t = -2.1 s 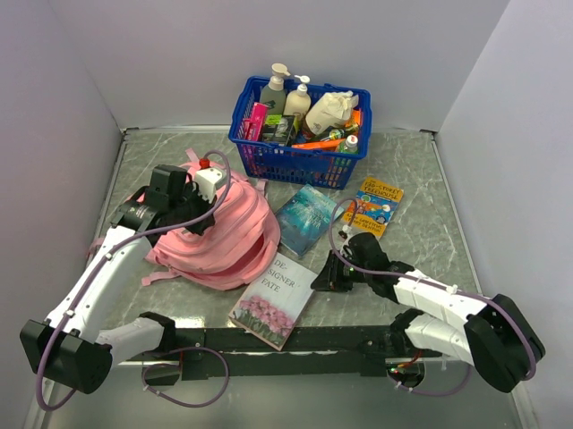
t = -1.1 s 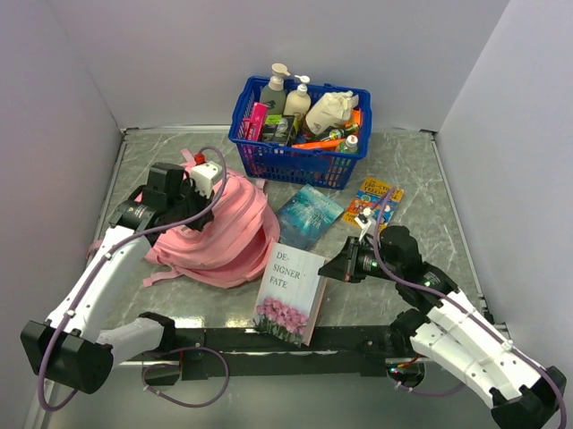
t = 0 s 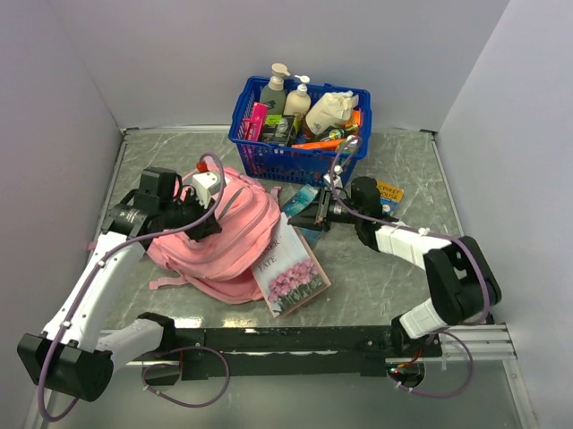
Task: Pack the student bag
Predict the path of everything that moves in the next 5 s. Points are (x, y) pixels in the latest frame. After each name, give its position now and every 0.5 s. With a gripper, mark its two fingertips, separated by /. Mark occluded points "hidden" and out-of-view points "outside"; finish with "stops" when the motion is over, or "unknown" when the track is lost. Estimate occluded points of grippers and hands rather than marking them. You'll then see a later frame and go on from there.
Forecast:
pink backpack: (216, 233) (215, 235) (213, 235) (213, 235) (213, 235) (215, 235) (217, 234) (218, 234) (216, 232) (210, 225) (203, 221)
white book with pink flowers: (286, 265) (274, 256) (271, 249) (270, 248) (269, 248) (255, 244) (245, 241) (246, 241) (241, 240) (222, 234) (214, 231)
robot's left gripper: (221, 228)/(222, 228) (222, 226)/(222, 226) (222, 220)/(222, 221) (221, 220)/(221, 220) (221, 218)/(221, 218) (221, 218)/(221, 218) (219, 216)/(219, 216) (220, 216)/(220, 216) (220, 213)/(220, 213) (216, 209)/(217, 209) (213, 207)/(213, 207)
robot's right gripper: (289, 220)/(289, 220) (284, 216)/(284, 216) (272, 194)/(287, 211) (301, 219)/(316, 227) (310, 256)/(320, 259) (284, 253)/(290, 254) (260, 238)/(282, 243) (277, 244)/(285, 246) (275, 263)/(275, 263) (242, 252)/(242, 252) (224, 248)/(236, 250)

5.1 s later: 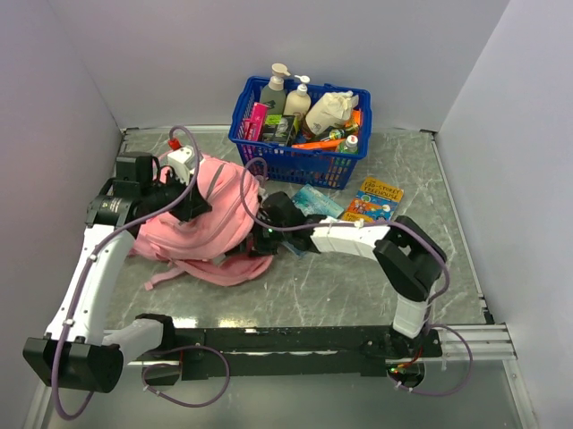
pink backpack: (201, 221) (213, 231) (224, 241) (230, 242) (229, 244) (228, 245) (232, 235) (232, 233) (221, 232) (215, 231) (216, 231)
white book with pink flowers: (213, 231) (231, 236) (247, 242) (254, 245) (265, 250) (271, 243) (253, 244) (238, 237) (228, 233) (222, 230) (223, 229)
robot's left gripper: (212, 207)/(212, 207) (212, 206)/(212, 206) (213, 208)/(213, 208) (216, 207)/(216, 208) (218, 212)/(219, 212) (218, 215)/(218, 215) (222, 202)/(222, 202) (223, 203)/(223, 203) (212, 213)/(212, 213) (204, 215)/(204, 215) (209, 214)/(209, 214)
robot's right gripper: (227, 253)/(248, 255) (262, 252)/(281, 251) (267, 248)/(279, 253) (268, 242)/(282, 253) (285, 247)/(291, 253) (295, 237)/(297, 245) (271, 235)/(275, 242) (260, 234)/(271, 243) (276, 234)/(294, 242) (308, 243)/(328, 259) (305, 223)/(322, 240)

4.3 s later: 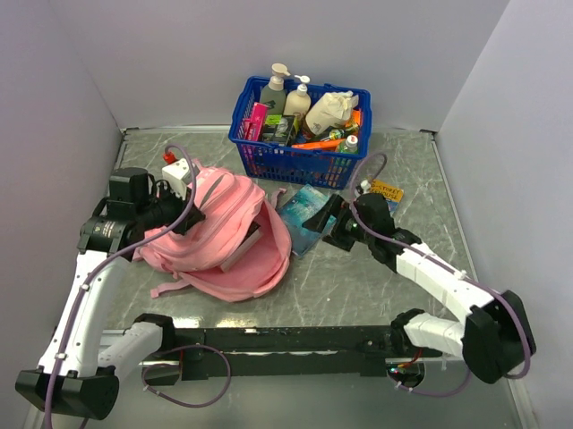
pink backpack: (215, 231) (216, 231) (217, 231) (218, 229) (219, 227) (219, 227) (219, 227) (215, 228) (206, 230) (201, 230) (200, 230)
teal blue book: (305, 220) (303, 218) (300, 216) (299, 216) (298, 216) (296, 217) (292, 217) stops
robot's left gripper: (204, 215)/(204, 215) (205, 215)/(205, 215) (212, 212)/(212, 212) (217, 213)/(217, 213) (221, 214)/(221, 214) (220, 216)/(221, 216) (222, 216)/(222, 216) (223, 220)/(223, 220) (184, 218)/(204, 239) (262, 177)/(274, 204) (277, 197)/(293, 211)
robot's right gripper: (303, 225)/(322, 238) (309, 235)/(328, 251) (301, 217)/(315, 234) (309, 210)/(319, 227) (324, 206)/(337, 224) (320, 200)/(335, 218) (313, 197)/(325, 213) (306, 199)/(316, 214) (312, 205)/(327, 219) stops

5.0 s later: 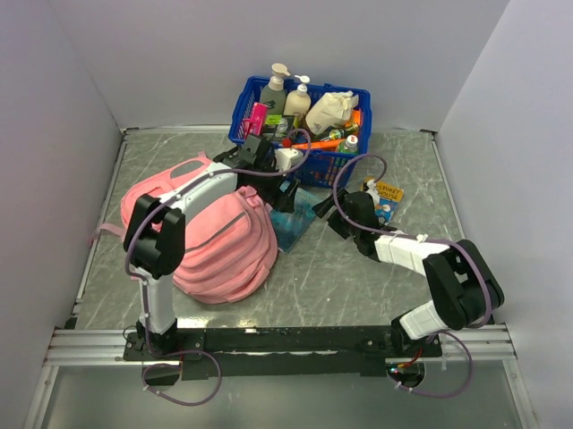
pink backpack: (201, 230) (198, 231) (195, 233) (193, 234) (192, 235) (191, 237) stops
teal blue book: (288, 216) (289, 217) (289, 217) (291, 219) (297, 225) (301, 228) (305, 232) (298, 232) (307, 238) (324, 246) (324, 244)
robot's left gripper: (277, 197)/(293, 211) (273, 199)/(290, 210) (272, 197)/(289, 208) (256, 207)/(276, 217) (276, 219)/(288, 228) (278, 230)/(289, 238) (282, 251)/(291, 256) (287, 236)/(295, 241) (282, 237)/(289, 242) (283, 232)/(290, 237) (289, 244)/(296, 251)
robot's right gripper: (315, 207)/(331, 221) (317, 212)/(333, 226) (309, 218)/(326, 231) (308, 219)/(325, 232) (307, 216)/(324, 230) (311, 211)/(326, 225) (302, 196)/(311, 205) (287, 209)/(294, 213) (275, 216)/(277, 221) (307, 204)/(327, 209) (333, 252)/(360, 259)

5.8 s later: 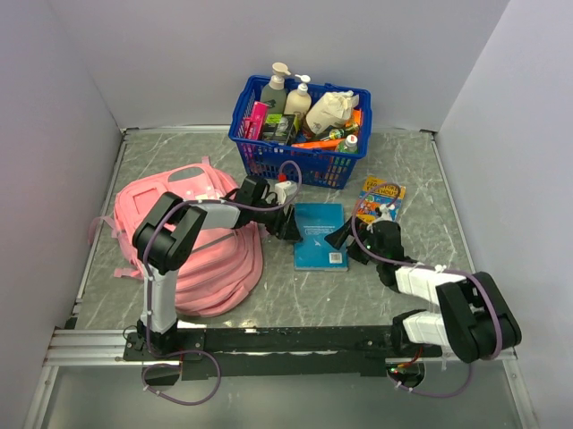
teal blue book: (320, 237) (314, 240) (311, 235) (309, 231) (319, 241) (327, 250) (327, 250) (328, 249) (335, 243) (343, 244) (344, 244)
yellow Treehouse book: (378, 204) (379, 206) (379, 206) (380, 206) (382, 207) (383, 207) (383, 207) (385, 207) (387, 207) stops
robot's left gripper: (295, 235)/(303, 242) (295, 229)/(303, 237) (295, 227)/(303, 235) (293, 221)/(302, 229) (297, 232)/(305, 238) (302, 242)/(308, 248) (301, 243)/(307, 249) (307, 239)/(312, 245) (319, 229)/(325, 235) (328, 229)/(335, 235) (328, 230)/(334, 237)
robot's right gripper: (325, 237)/(342, 247) (316, 250)/(328, 260) (317, 244)/(329, 253) (313, 235)/(325, 243) (311, 218)/(322, 223) (333, 218)/(354, 228) (335, 231)/(356, 244) (338, 230)/(357, 243) (345, 231)/(364, 244) (351, 232)/(370, 248) (356, 232)/(368, 245)

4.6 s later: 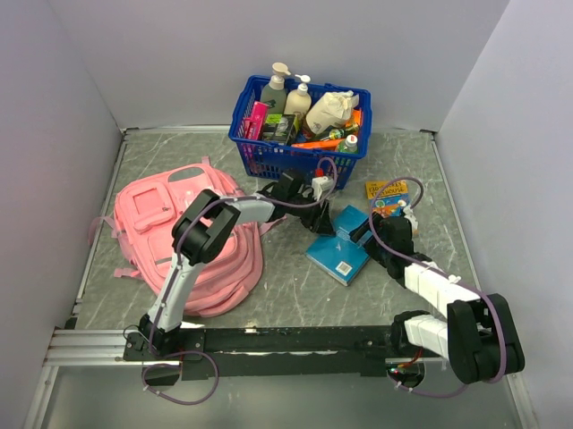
pink backpack: (190, 240) (190, 240) (190, 240) (190, 240) (190, 240) (192, 229) (213, 231) (219, 231) (224, 234) stops
teal blue book: (345, 245) (344, 244) (339, 247) (336, 248) (336, 248) (327, 250) (304, 249) (272, 251) (249, 239) (245, 236) (250, 238)
robot's left gripper: (329, 230)/(335, 236) (328, 230)/(334, 237) (312, 226)/(321, 239) (223, 239)/(232, 267) (201, 246)/(210, 275) (208, 235)/(208, 235) (219, 207)/(220, 208) (224, 206)/(224, 207) (229, 208)/(229, 209) stops
robot's right gripper: (351, 233)/(371, 250) (357, 234)/(367, 245) (353, 231)/(356, 236) (352, 232)/(356, 237) (352, 233)/(356, 237) (344, 235)/(348, 239) (321, 231)/(322, 235) (283, 232)/(285, 237) (246, 208)/(253, 214) (274, 203)/(289, 213) (390, 173)/(409, 194)

